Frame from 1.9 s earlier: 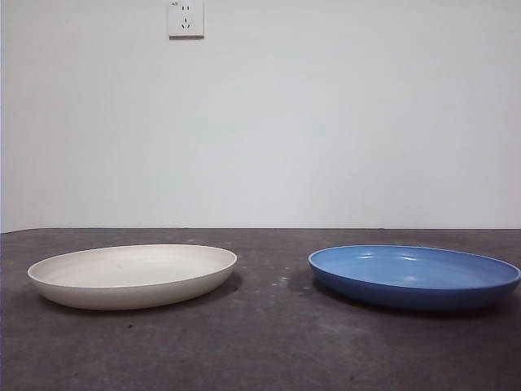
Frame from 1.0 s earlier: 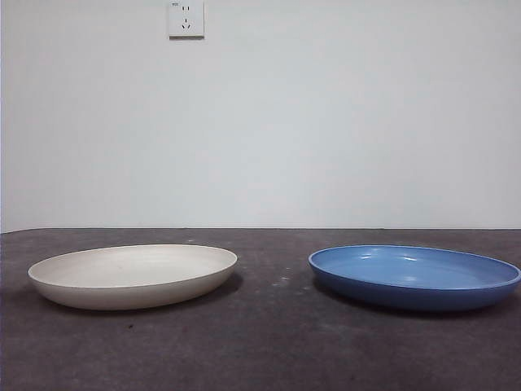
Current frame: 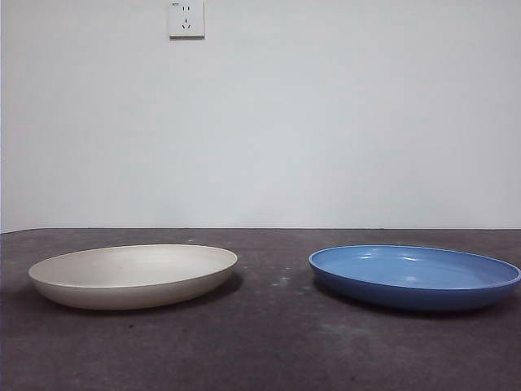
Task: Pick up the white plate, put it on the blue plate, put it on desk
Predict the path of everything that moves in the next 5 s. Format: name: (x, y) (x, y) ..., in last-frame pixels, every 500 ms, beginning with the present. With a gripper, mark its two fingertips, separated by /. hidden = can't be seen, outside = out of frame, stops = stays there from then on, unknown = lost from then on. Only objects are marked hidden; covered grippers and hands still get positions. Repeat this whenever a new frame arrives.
white plate: (133, 277) (133, 277) (133, 277) (133, 277) (133, 277) (133, 277) (133, 277) (133, 277) (133, 276) (167, 210) (251, 140)
left gripper: outside (18, 10)/(24, 7) (36, 28)/(41, 24) (2, 125)/(69, 99) (24, 212)/(92, 192) (29, 258)/(96, 243) (34, 267)/(73, 261) (40, 273)/(56, 272) (46, 269)/(54, 268) (81, 200)/(90, 198) (165, 134)/(173, 130)

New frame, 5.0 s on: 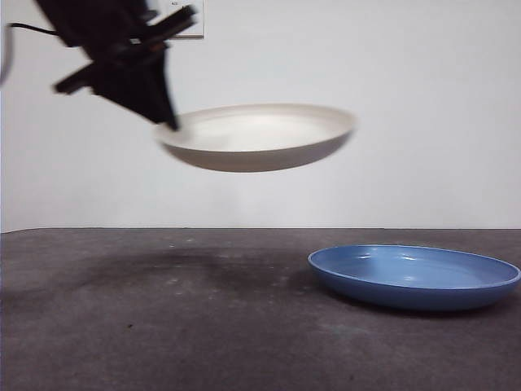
white plate: (256, 138) (343, 182) (394, 232) (409, 258) (410, 263) stops
left gripper: (169, 132)/(177, 129) (248, 172)/(256, 169) (295, 213)/(303, 211) (308, 236)/(320, 234) (299, 218)/(337, 208) outside outside (110, 49)/(117, 44) stops
right gripper: outside outside outside outside outside outside outside outside (509, 126)/(519, 139) (480, 213)/(519, 225) (475, 259)/(519, 264)

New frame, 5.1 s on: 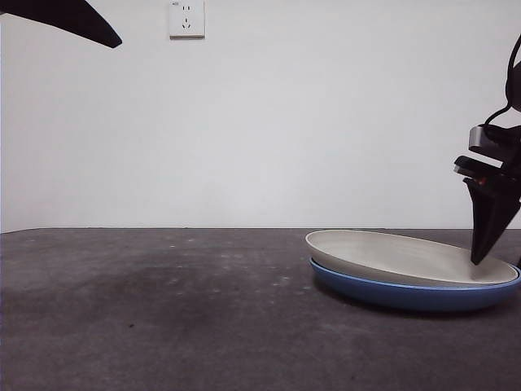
white plate: (411, 264) (410, 265) (409, 262) (381, 198) (305, 178) (264, 215) (254, 256) (255, 260) stops
blue plate: (414, 278) (414, 279) (413, 275) (384, 210) (309, 194) (267, 230) (258, 271) stops
right gripper: (475, 264)/(519, 268) (492, 273)/(506, 276) (489, 264)/(502, 268) (460, 196)/(471, 199) (388, 179)/(397, 182) (349, 217)/(358, 220) (339, 257)/(349, 260) (332, 252)/(354, 260) (327, 215)/(365, 234) (360, 121)/(400, 144) (416, 53)/(458, 86)

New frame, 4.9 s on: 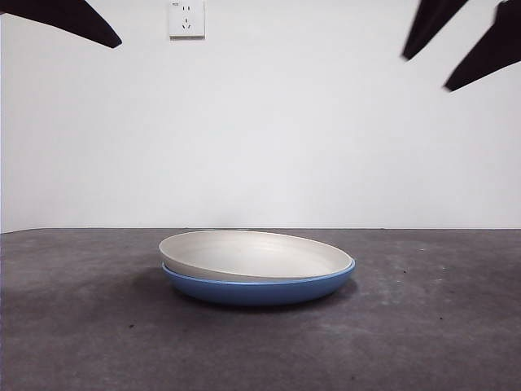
left gripper: (113, 47)/(121, 42) (113, 47)/(121, 42) (119, 37)/(128, 30) (130, 21)/(139, 10) (130, 20)/(139, 11) outside outside outside outside outside outside
right gripper: (405, 58)/(447, 89) (443, 41)/(484, 77) (474, 37)/(504, 65) (487, 49)/(497, 56) stops

